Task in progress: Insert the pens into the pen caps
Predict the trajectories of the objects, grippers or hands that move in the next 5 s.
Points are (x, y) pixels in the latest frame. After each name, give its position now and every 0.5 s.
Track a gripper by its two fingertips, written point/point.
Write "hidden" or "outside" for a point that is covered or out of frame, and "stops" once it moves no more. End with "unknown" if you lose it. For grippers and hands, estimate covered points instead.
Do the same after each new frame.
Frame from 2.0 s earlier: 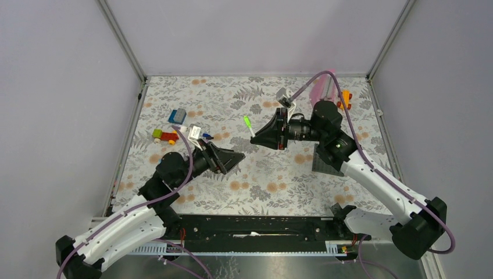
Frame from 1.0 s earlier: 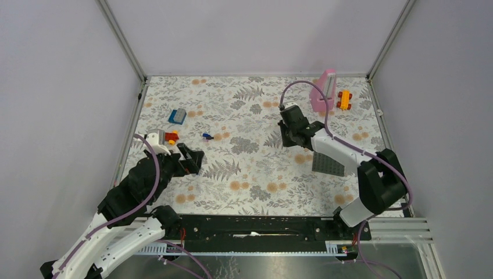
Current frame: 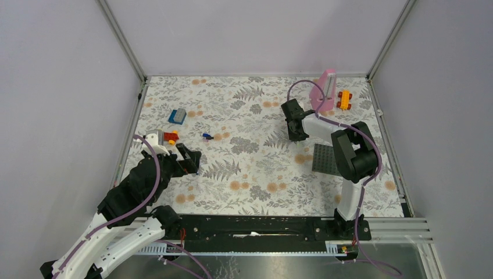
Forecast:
robot's left gripper: (177, 154)/(200, 151) (177, 154)/(200, 151) (177, 154)/(200, 151) (177, 154)/(200, 151) (187, 157)/(210, 153) (181, 160)/(199, 153) (192, 164)/(203, 159) (194, 164)/(204, 160) (195, 164)/(204, 160) (196, 164)/(203, 161) (202, 164)/(206, 162)
robot's right gripper: (297, 140)/(299, 140) (297, 140)/(300, 140) (296, 139)/(301, 139) (288, 125)/(298, 124) (282, 143)/(295, 142) (274, 162)/(286, 160) stops

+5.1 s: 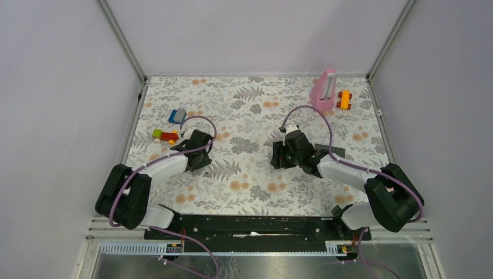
white pen with blue tip: (206, 166) (211, 166) (233, 165) (248, 161) (253, 158) (254, 157) (254, 158) (254, 162) stops
robot's left gripper: (203, 163)/(206, 162) (210, 163)/(210, 162) (234, 161)/(235, 161) (249, 159)/(249, 158) (253, 154)/(254, 154) (255, 153)/(255, 152) (255, 154)/(255, 154) (249, 154)/(255, 151) (253, 156)/(256, 156) stops
robot's right gripper: (271, 163)/(282, 160) (271, 163)/(282, 160) (262, 162)/(271, 161) (257, 158)/(263, 158) (256, 159)/(260, 159) (254, 160)/(257, 160) (253, 161)/(253, 161) (253, 166)/(253, 166) (255, 171)/(255, 171) stops

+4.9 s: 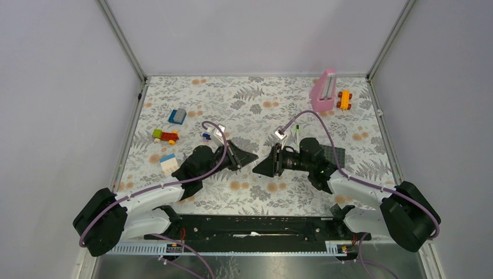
white pen with blue tip: (255, 164) (256, 164) (257, 163) (265, 157) (268, 156) (270, 157) (270, 157) stops
robot's left gripper: (257, 156)/(257, 155) (256, 154)/(256, 154) (253, 154)/(256, 153) (221, 145)/(235, 139) (202, 137)/(215, 128) (199, 135)/(209, 128) (202, 135)/(210, 130) (203, 135)/(208, 132) (205, 133)/(206, 132) (208, 135)/(209, 134) (225, 145)/(226, 144)
robot's right gripper: (252, 170)/(255, 168) (252, 169)/(254, 168) (253, 168)/(254, 168) (265, 156)/(266, 156) (268, 156)/(269, 155) (269, 158)/(270, 158) (270, 158)/(271, 157) (272, 157)/(273, 156) stops

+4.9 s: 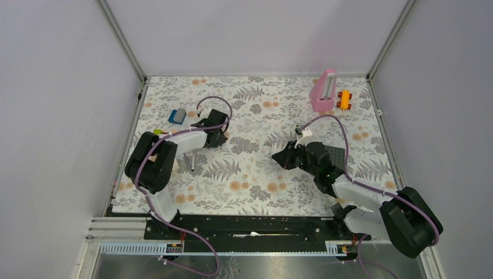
robot's left gripper: (220, 142)/(221, 141) (232, 153)/(234, 152) (232, 162)/(242, 162) (233, 162)/(242, 162) (236, 162)/(241, 162) (235, 161)/(241, 162) (239, 162)/(241, 162) (238, 163)/(240, 163) (237, 142)/(239, 142) (234, 131)/(236, 130) (239, 124)/(240, 124)

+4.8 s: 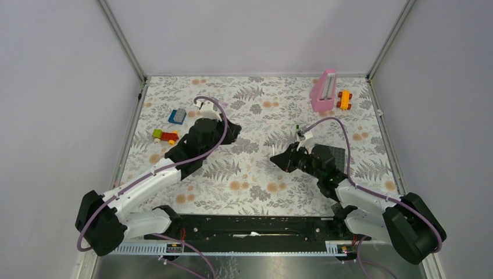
white pen with blue tip: (273, 155) (263, 152) (256, 148) (254, 146) (253, 143) stops
robot's left gripper: (238, 126)/(239, 126) (239, 121)/(241, 121) (246, 122)/(248, 122) stops
robot's right gripper: (271, 158)/(272, 157) (256, 151)/(256, 150) (253, 153)/(254, 152) (252, 152)/(253, 151) (252, 149)/(253, 148) stops

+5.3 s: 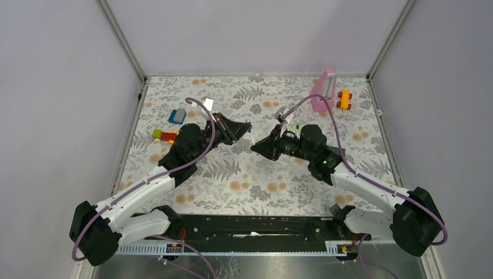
white pen with blue tip: (253, 139) (252, 139) (250, 139) (250, 138) (249, 135) (247, 128) (244, 115) (249, 119) (251, 128) stops
blue pen cap: (250, 129) (250, 129) (249, 129) (249, 128) (247, 126) (244, 119) (241, 105) (247, 112) (249, 120) (249, 117) (250, 116)
robot's left gripper: (249, 124)/(250, 124) (249, 124)/(250, 124) (249, 125)/(250, 125) (248, 124)/(249, 124) (247, 122)/(248, 122) (244, 117)/(245, 117) (240, 102)/(241, 101) (246, 112)/(248, 112) (249, 119)/(251, 119) (251, 115)/(252, 115) (251, 122)/(251, 123)
robot's right gripper: (251, 147)/(252, 146) (251, 147)/(252, 146) (250, 146)/(250, 145) (249, 145)/(249, 144) (248, 141)/(249, 140) (246, 135)/(247, 134) (244, 118)/(246, 117) (251, 127)/(252, 127) (252, 135)/(253, 134) (250, 132)/(251, 131) (256, 138)/(255, 137)

